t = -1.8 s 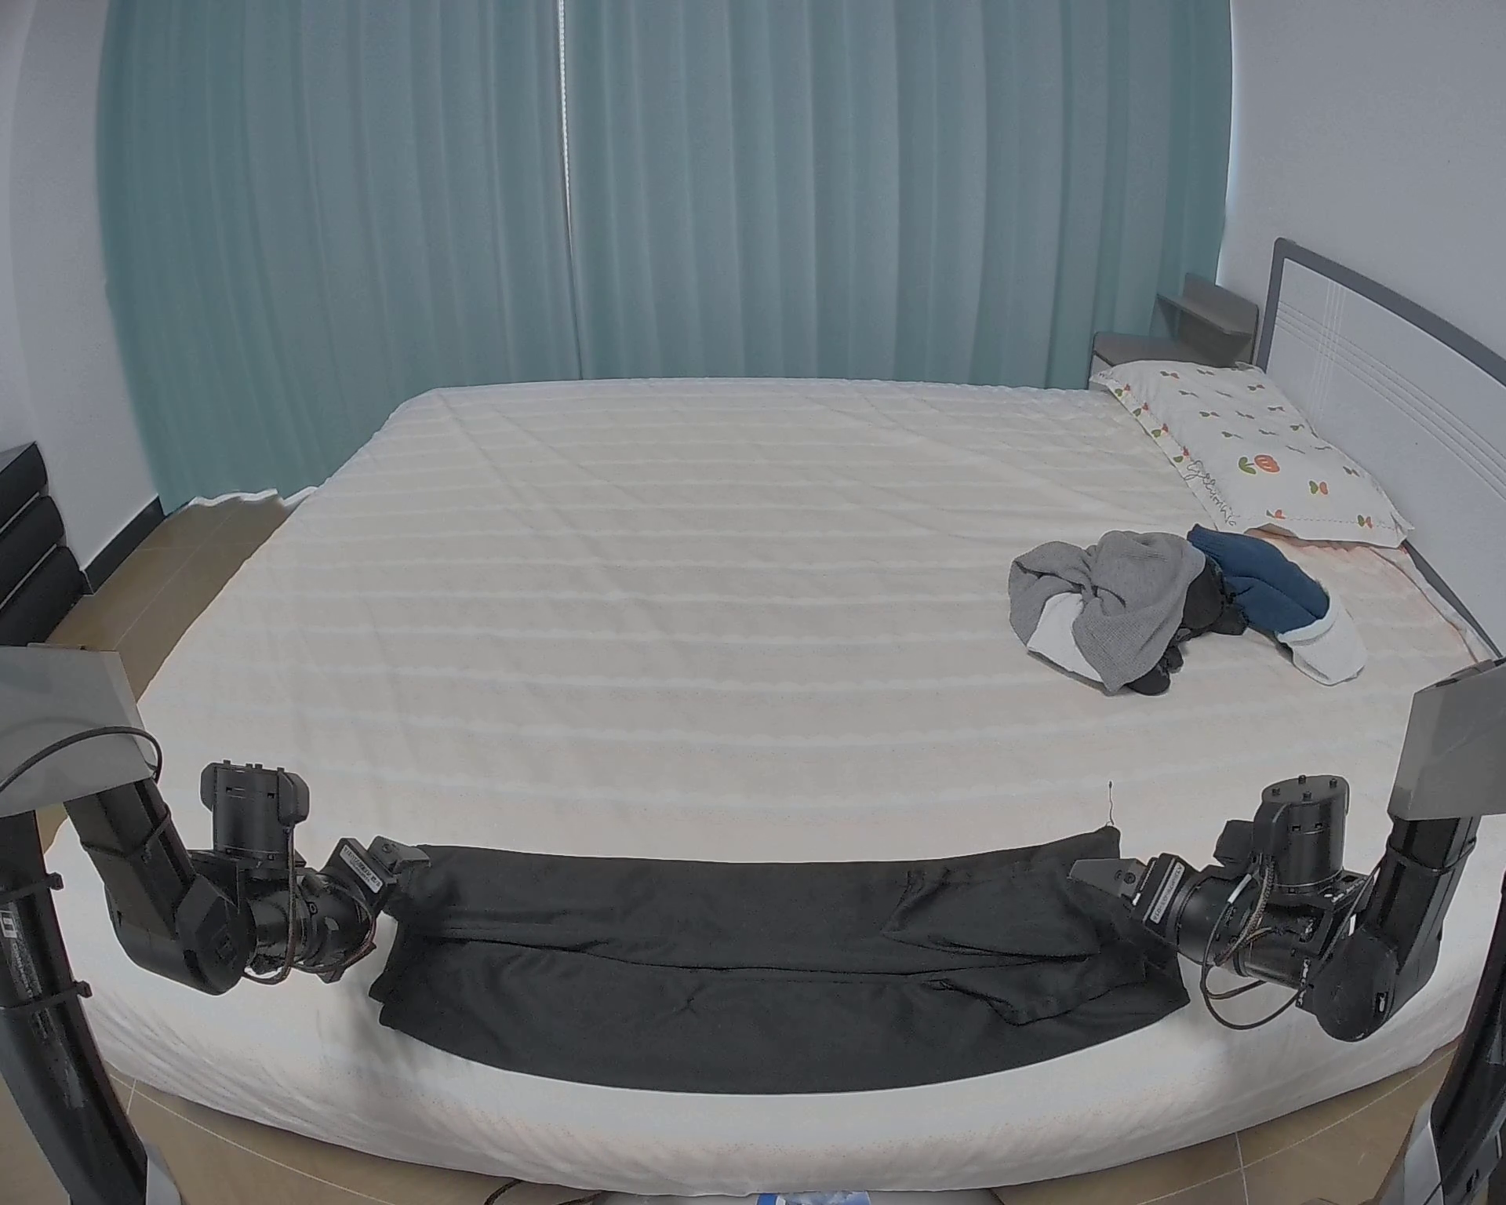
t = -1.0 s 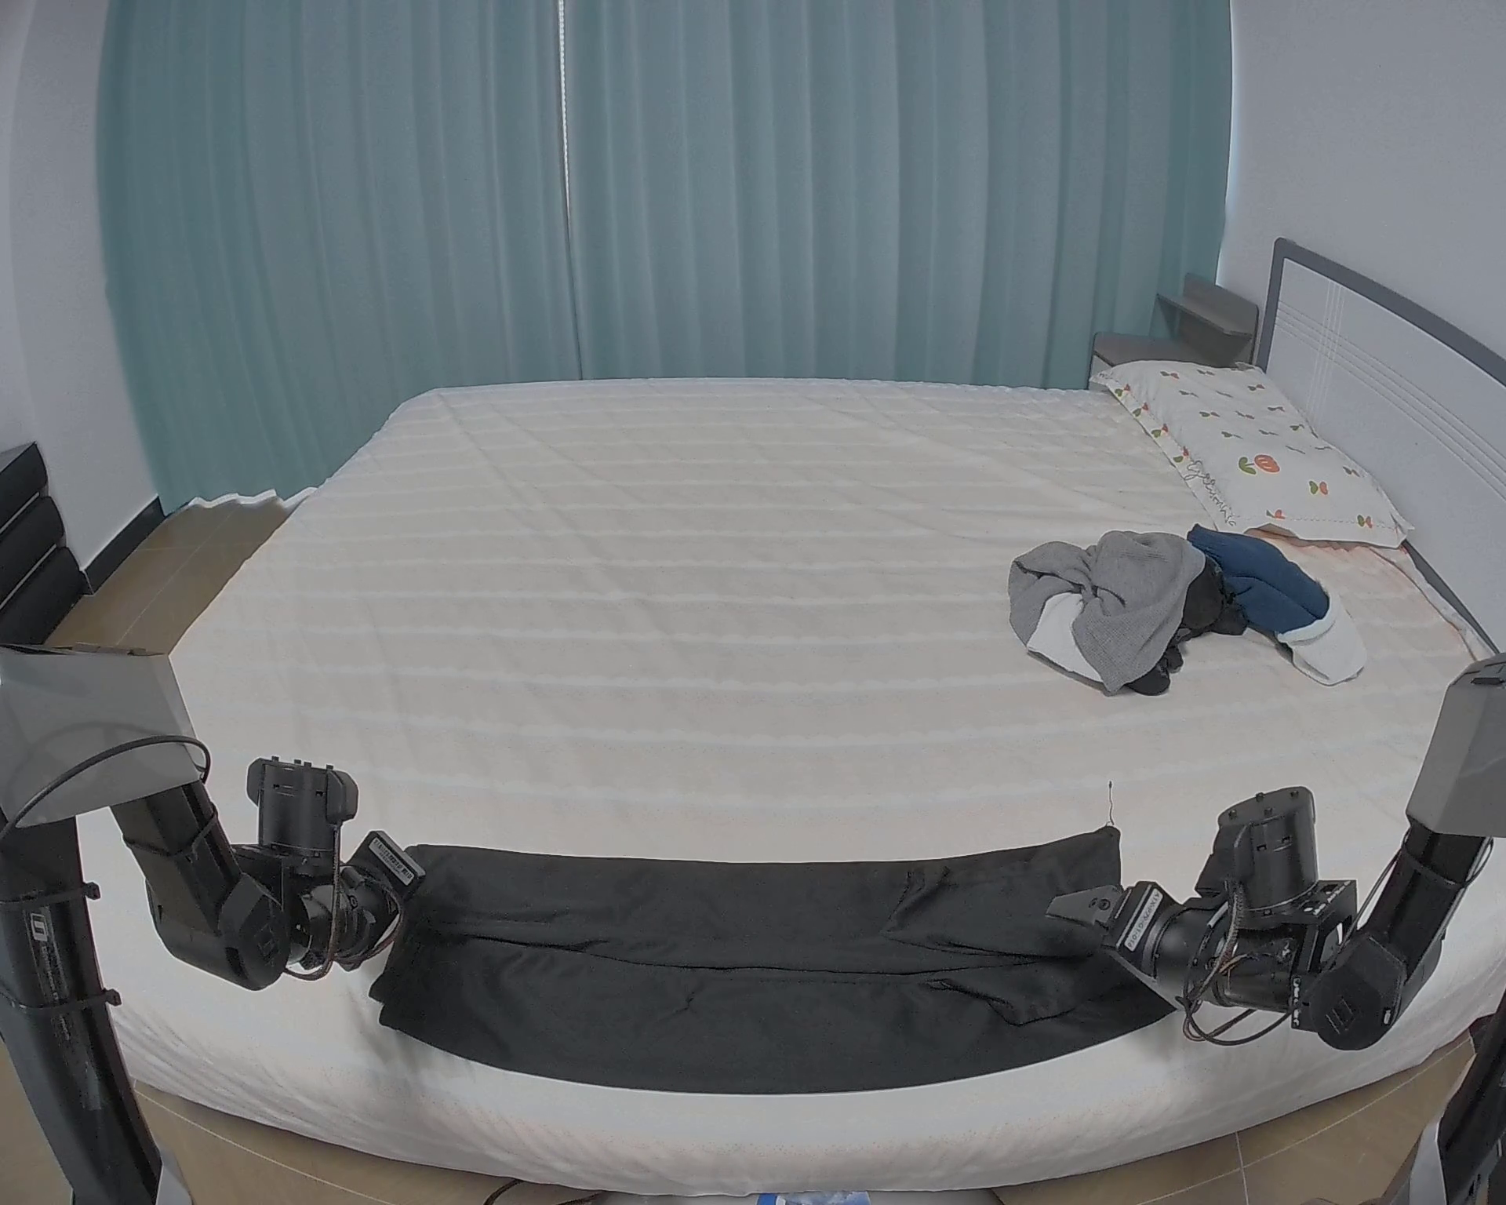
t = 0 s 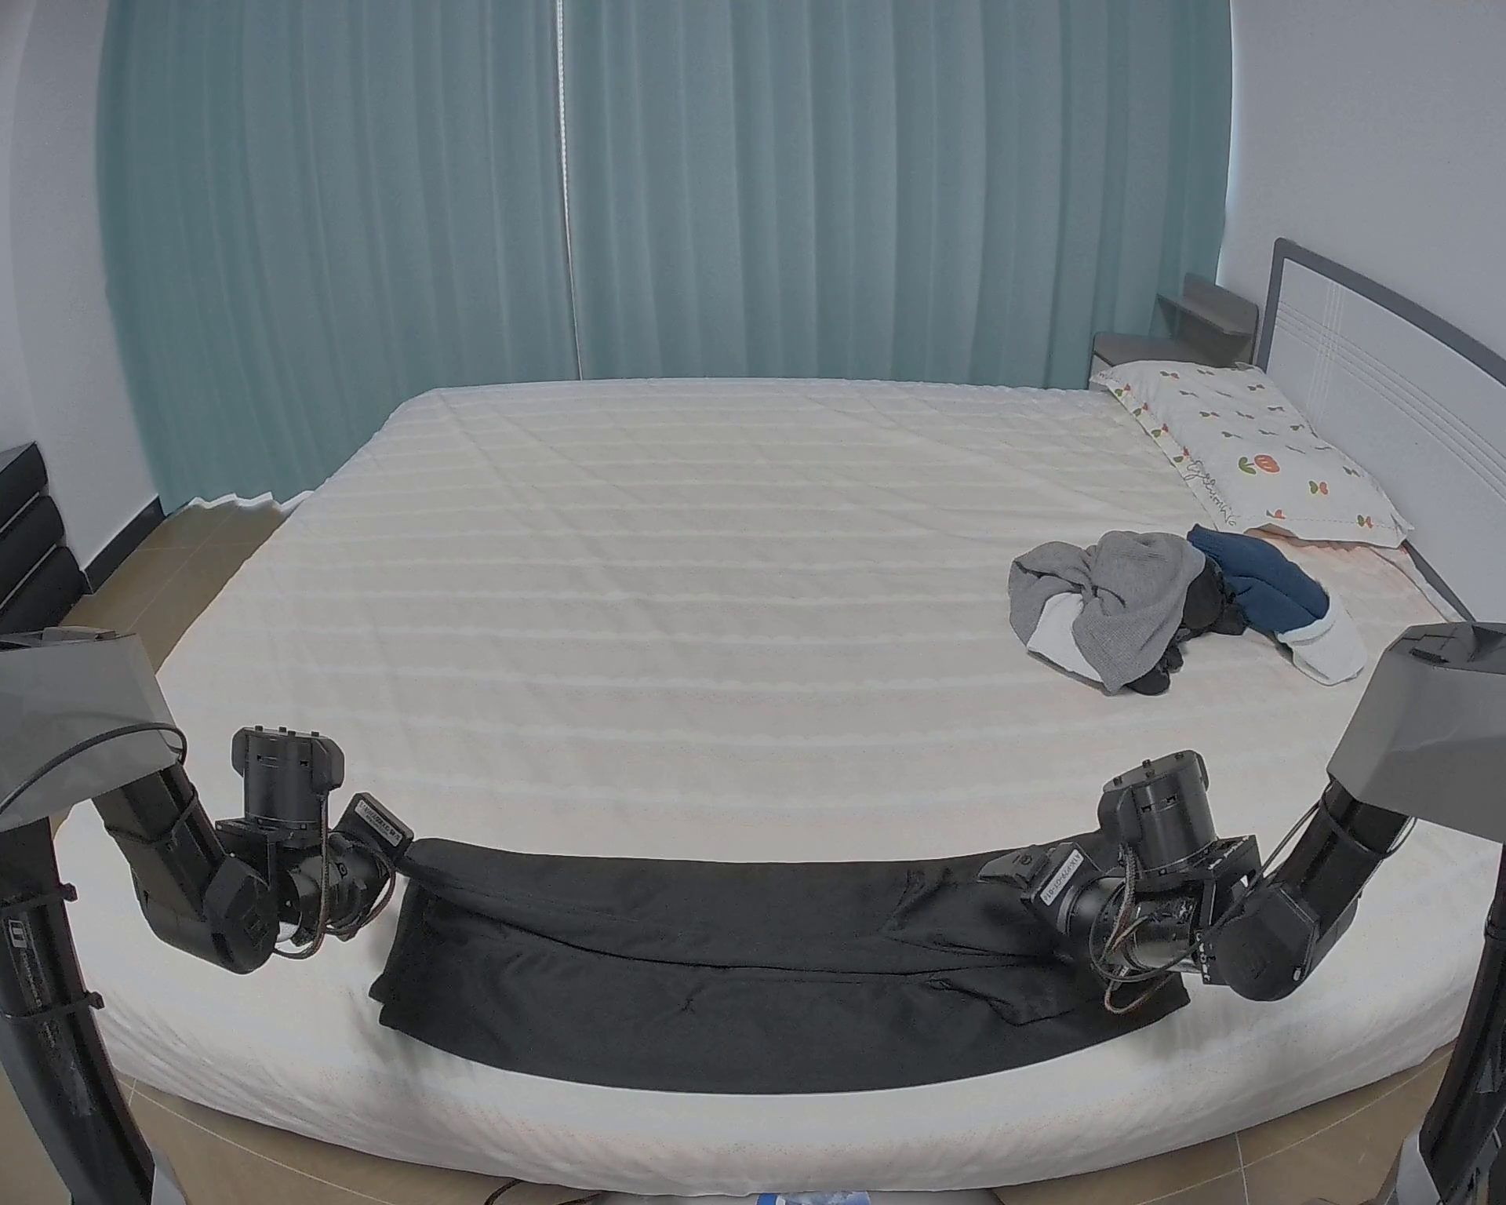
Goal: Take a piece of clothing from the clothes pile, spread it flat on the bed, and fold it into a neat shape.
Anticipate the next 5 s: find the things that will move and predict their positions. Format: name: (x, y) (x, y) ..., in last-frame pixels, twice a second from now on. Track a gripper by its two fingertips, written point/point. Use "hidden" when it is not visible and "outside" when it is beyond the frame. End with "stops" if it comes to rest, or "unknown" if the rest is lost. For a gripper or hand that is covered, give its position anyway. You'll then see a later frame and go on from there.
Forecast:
black trousers: (788, 965) (788, 965) (788, 963) (781, 934) (779, 946) (786, 963) stops
robot's left gripper: (395, 856)/(398, 851) (395, 856)/(398, 851) (396, 842)/(399, 837) (394, 773)/(397, 768) (387, 811)/(390, 806) (394, 906)/(398, 903) (396, 938)/(404, 931) (356, 940)/(426, 881) (367, 863)/(433, 799) (381, 867)/(445, 803) (386, 883)/(447, 816)
robot's right gripper: (990, 862)/(1058, 938) (1019, 895)/(1038, 916) (1044, 887)/(1047, 891) (1042, 754)/(1045, 758) (1063, 801)/(1067, 805) (1063, 897)/(1067, 900) (1054, 914)/(1062, 919) (1046, 827)/(1119, 884) (1072, 787)/(1132, 850) (1070, 792)/(1125, 852) (1095, 818)/(1098, 821)

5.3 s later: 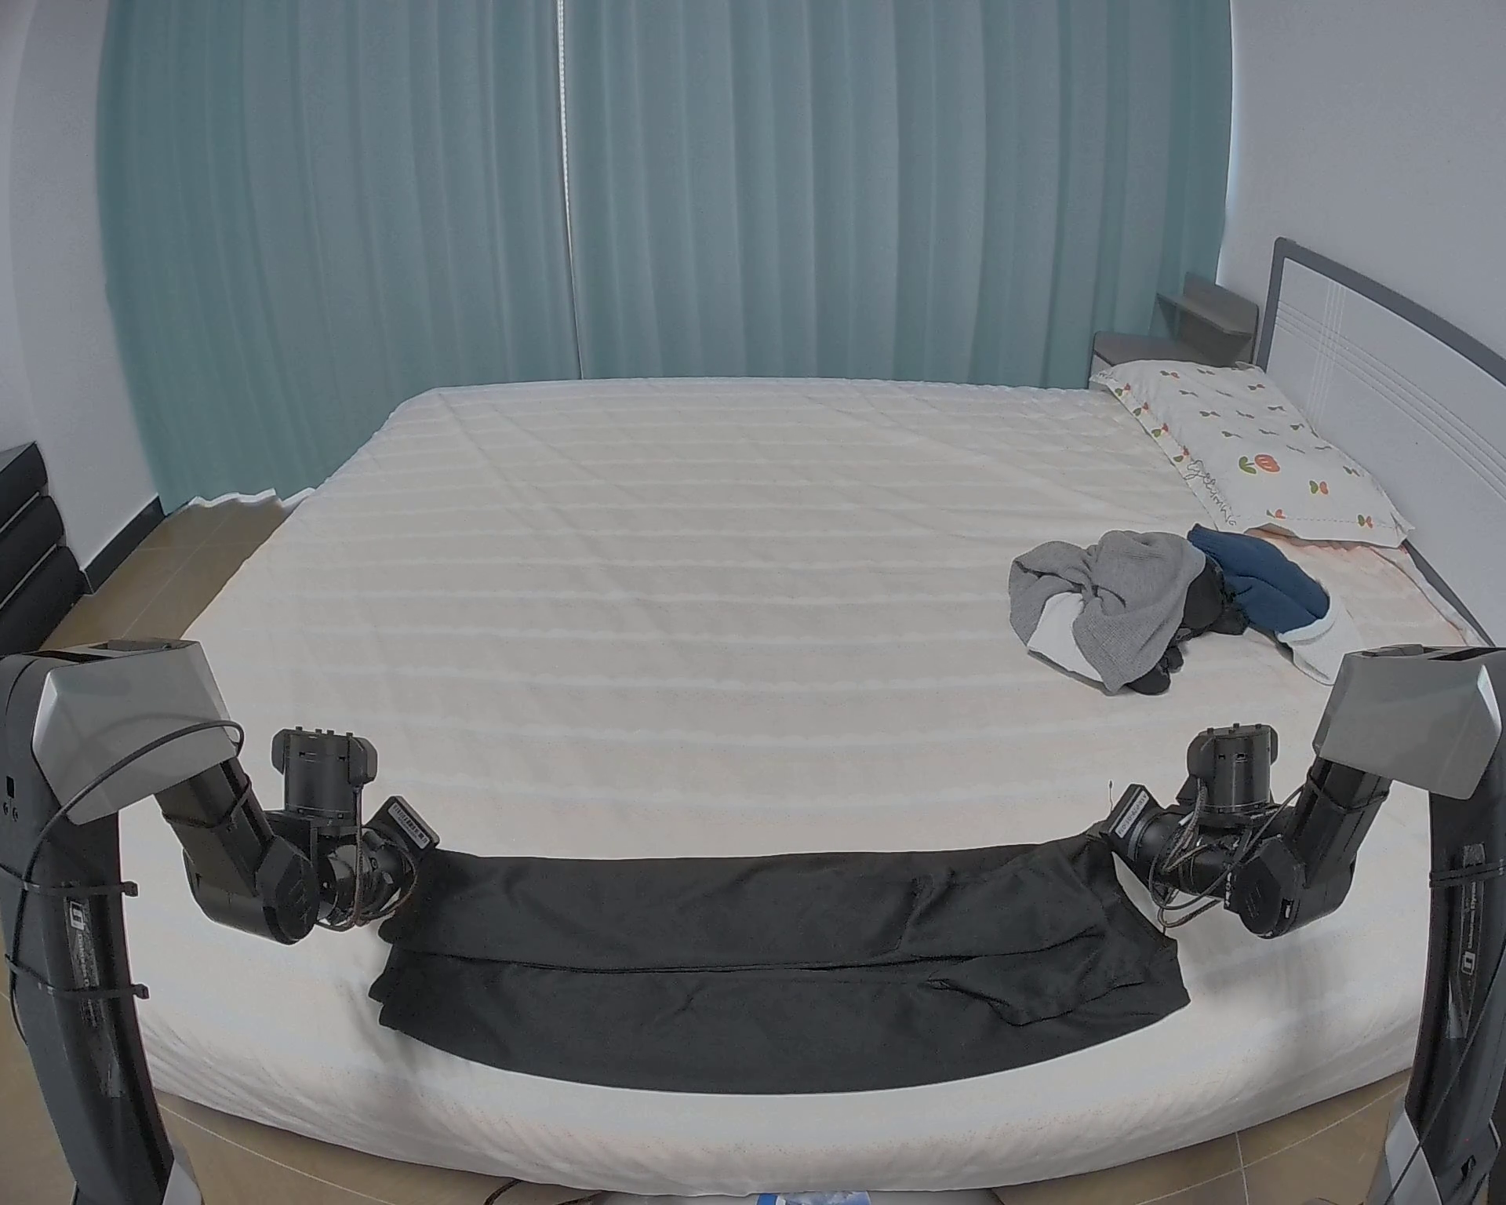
black trousers: (786, 965) (786, 963) (786, 960) (786, 960) (786, 960) (784, 925) stops
robot's left gripper: (409, 862)/(426, 842) (409, 844)/(412, 840) (403, 832)/(406, 829) (381, 869)/(433, 798) (385, 884)/(437, 807) stops
robot's right gripper: (1095, 822)/(1098, 825) (1097, 815)/(1100, 819) (1104, 812)/(1106, 815) (1091, 782)/(1136, 846) (1074, 804)/(1126, 873) (1017, 897)/(1079, 964) (1013, 901)/(1070, 965) (1042, 949)/(1045, 952) (1051, 894)/(1091, 943) (1085, 859)/(1137, 926) (1070, 894)/(1125, 952)

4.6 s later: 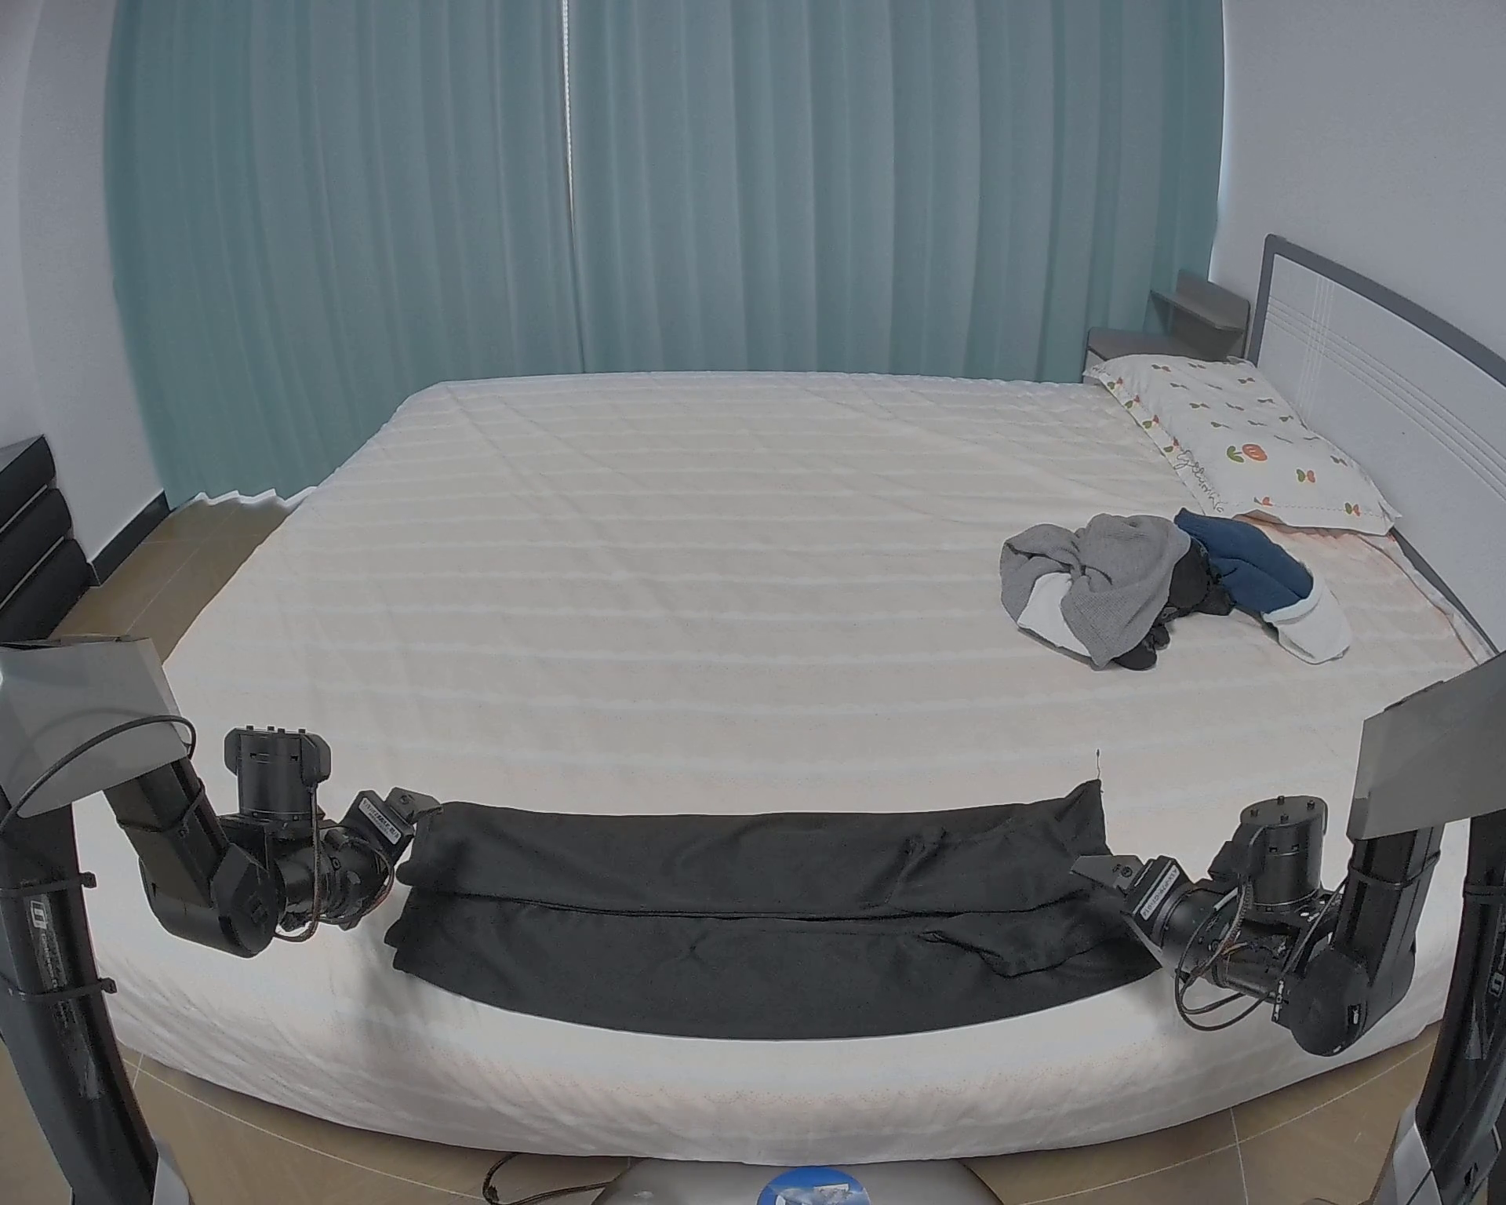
black trousers: (781, 916) (783, 916) (784, 916) (784, 916) (784, 916) (784, 916) (784, 916) (785, 908) (788, 891) (783, 880) (754, 880)
robot's left gripper: (384, 886)/(435, 809) (384, 886)/(435, 809) (384, 886)/(436, 809) (384, 886)/(436, 809) (390, 875)/(441, 798) (396, 888)/(473, 850) (401, 873)/(484, 852) (408, 891)/(491, 877) (447, 857)/(454, 855) (475, 839)/(481, 836) (493, 812)/(500, 808)
robot's right gripper: (1082, 856)/(1135, 920) (1070, 895)/(1125, 953) (1100, 927)/(1110, 937) (1113, 934)/(1116, 938) (1112, 870)/(1147, 941) (1134, 842)/(1158, 920) (1125, 855)/(1149, 932) stops

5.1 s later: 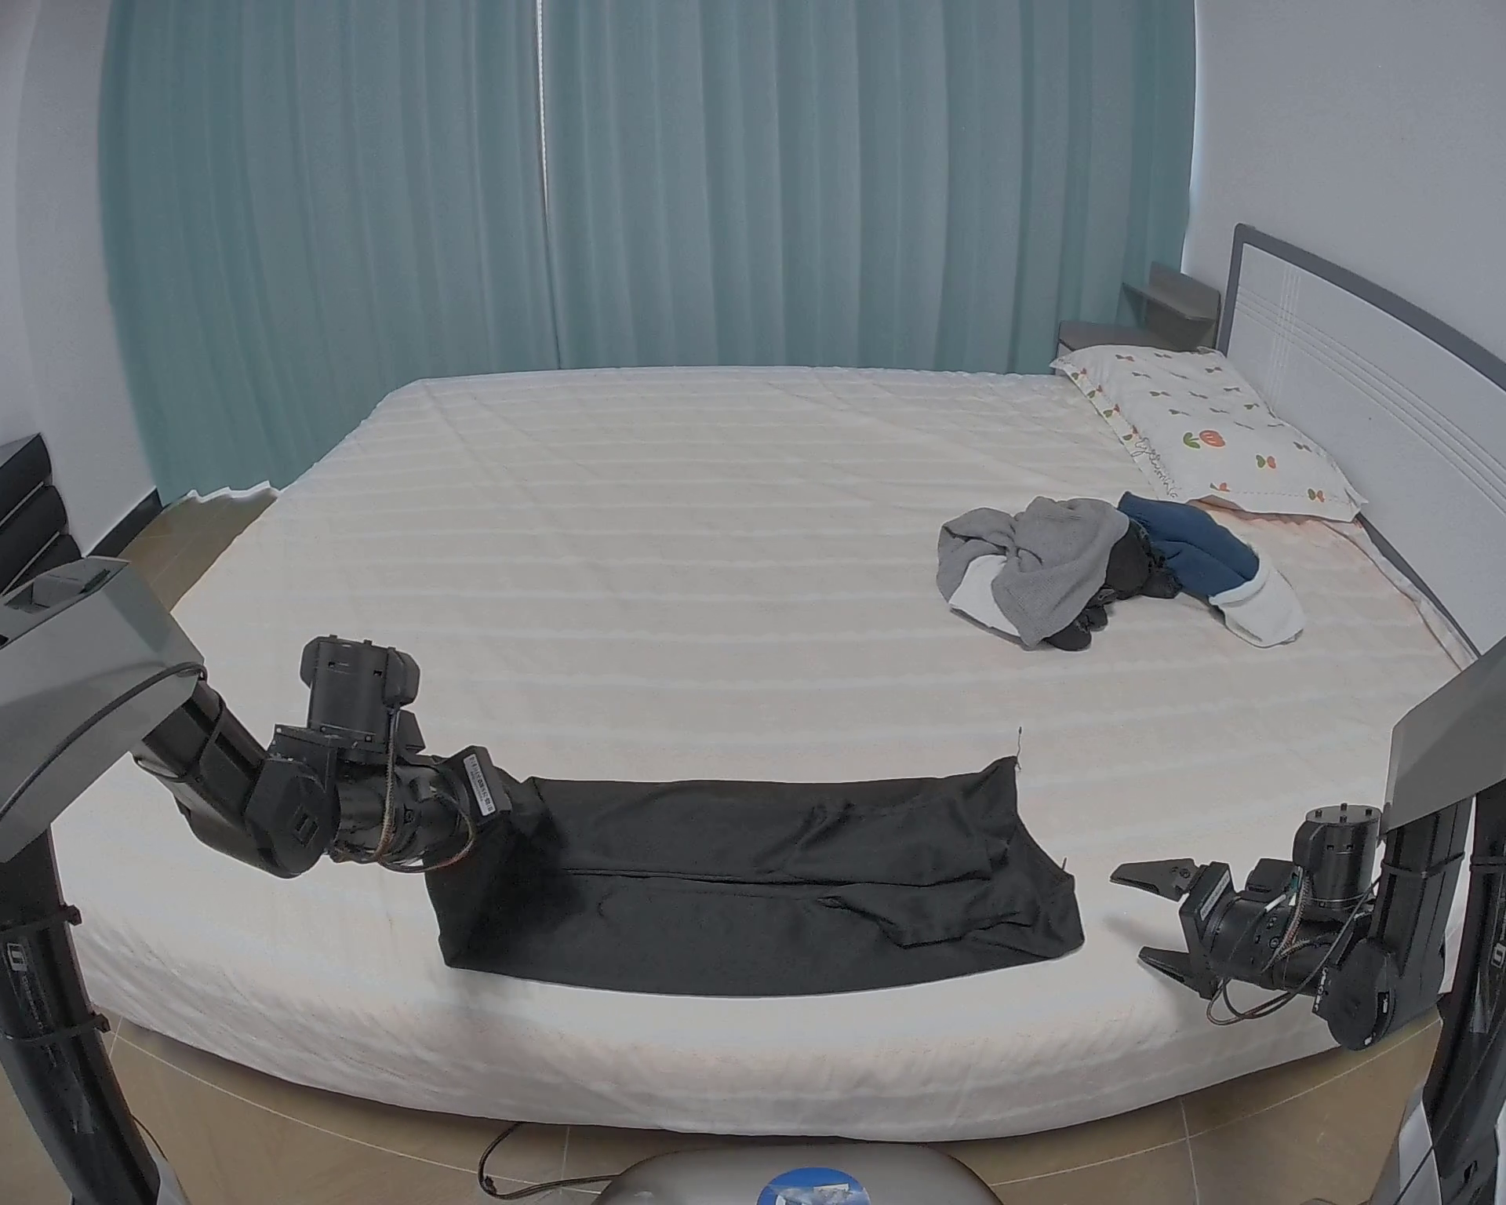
black trousers: (748, 880) (713, 883) (645, 883) (614, 892) (617, 894) (647, 896) (720, 898) (818, 901) (877, 908) stops
robot's left gripper: (500, 810)/(508, 807) (594, 781)/(603, 778) (696, 787)/(705, 784) (727, 827)/(756, 817) (664, 825)/(771, 764) (551, 827)/(626, 739) (495, 846)/(555, 758) (495, 866)/(555, 781) stops
robot's right gripper: (1122, 864)/(1147, 941) (1120, 866)/(1146, 943) (1118, 868)/(1145, 944) (1115, 871)/(1142, 947) (1113, 875)/(1141, 950) (1111, 875)/(1140, 948) (1062, 864)/(1114, 922) (974, 838)/(1063, 877) (967, 852)/(1071, 865) (1023, 922)/(1124, 926) (1107, 904)/(1193, 915)

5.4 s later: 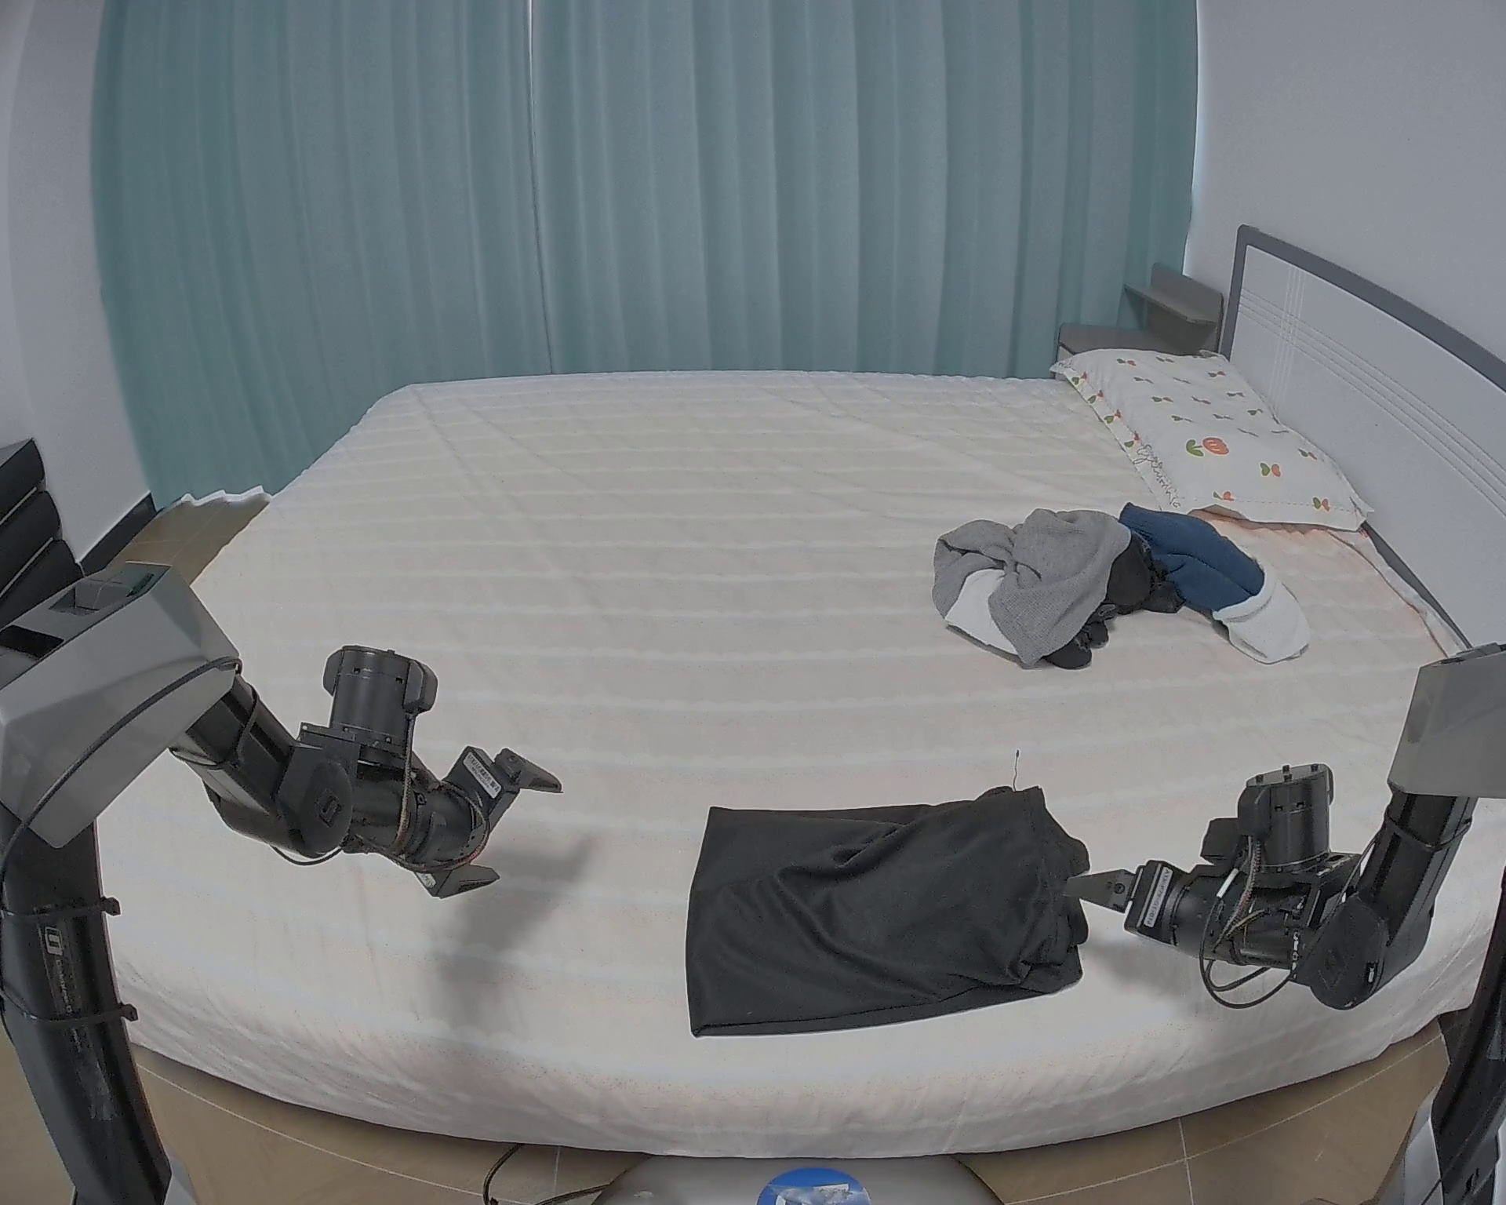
black trousers: (882, 913) (882, 913) (882, 913) (884, 913) (887, 913) (888, 918) (892, 940) stops
robot's right gripper: (1074, 876)/(1147, 908) (1021, 861)/(1088, 899) (1012, 894)/(1076, 929) (1067, 942)/(1071, 944) (1092, 945)/(1095, 946) (1069, 923)/(1134, 944) (1031, 802)/(1091, 843) (996, 782)/(1053, 821) (1037, 802)/(1040, 804) (1060, 804)/(1063, 807) (1068, 812)/(1073, 817)

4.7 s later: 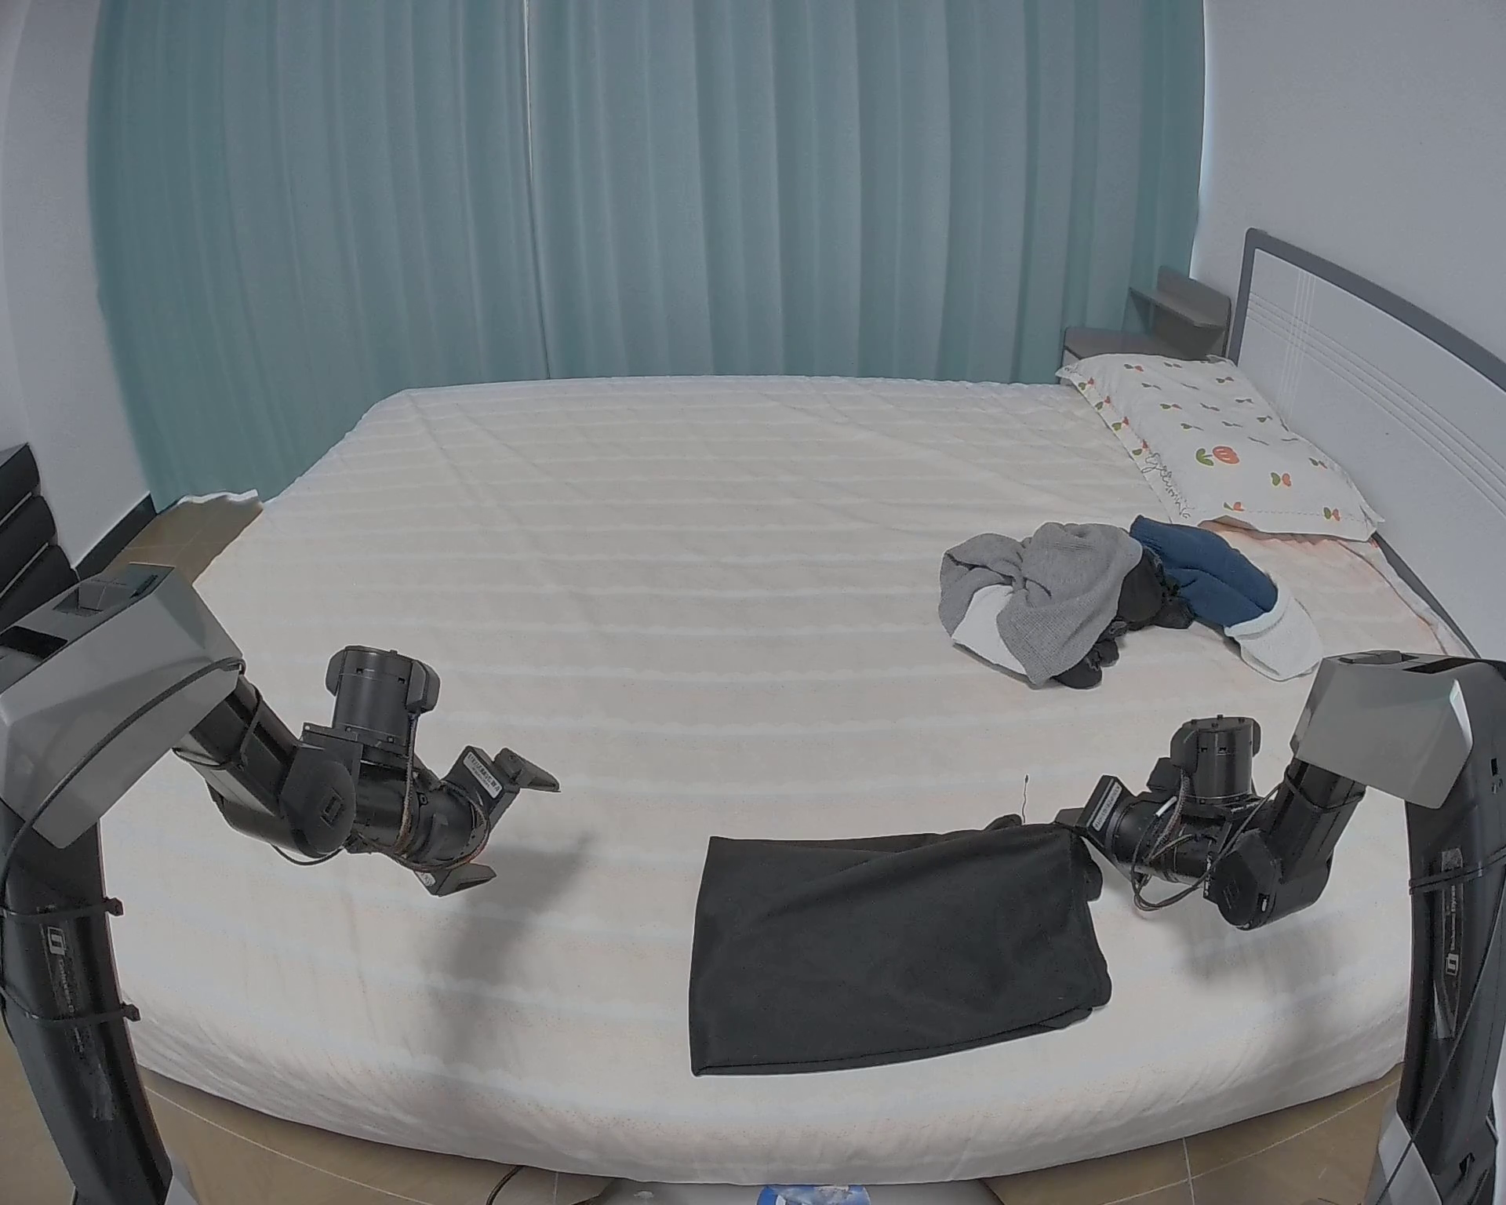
black trousers: (894, 946) (894, 946) (897, 948) (857, 955) (826, 960) stops
robot's left gripper: (494, 872)/(555, 788) (494, 872)/(555, 788) (503, 874)/(565, 791) (539, 900)/(612, 821) (583, 856)/(666, 790) (623, 861)/(706, 801) (648, 845)/(659, 838) (636, 848)/(641, 845) (634, 849)/(639, 845) (634, 848)/(639, 845) (595, 874)/(677, 817)
robot's right gripper: (1066, 807)/(1069, 809) (1052, 783)/(1090, 824) (1063, 786)/(1114, 847) (1056, 837)/(1109, 895) (1010, 890)/(1069, 939) (997, 912)/(1060, 958) (996, 920)/(1060, 962) (972, 951)/(1043, 980) (1018, 1000)/(1029, 1001) (1034, 1011)/(1038, 1011) (1007, 965)/(1079, 973)

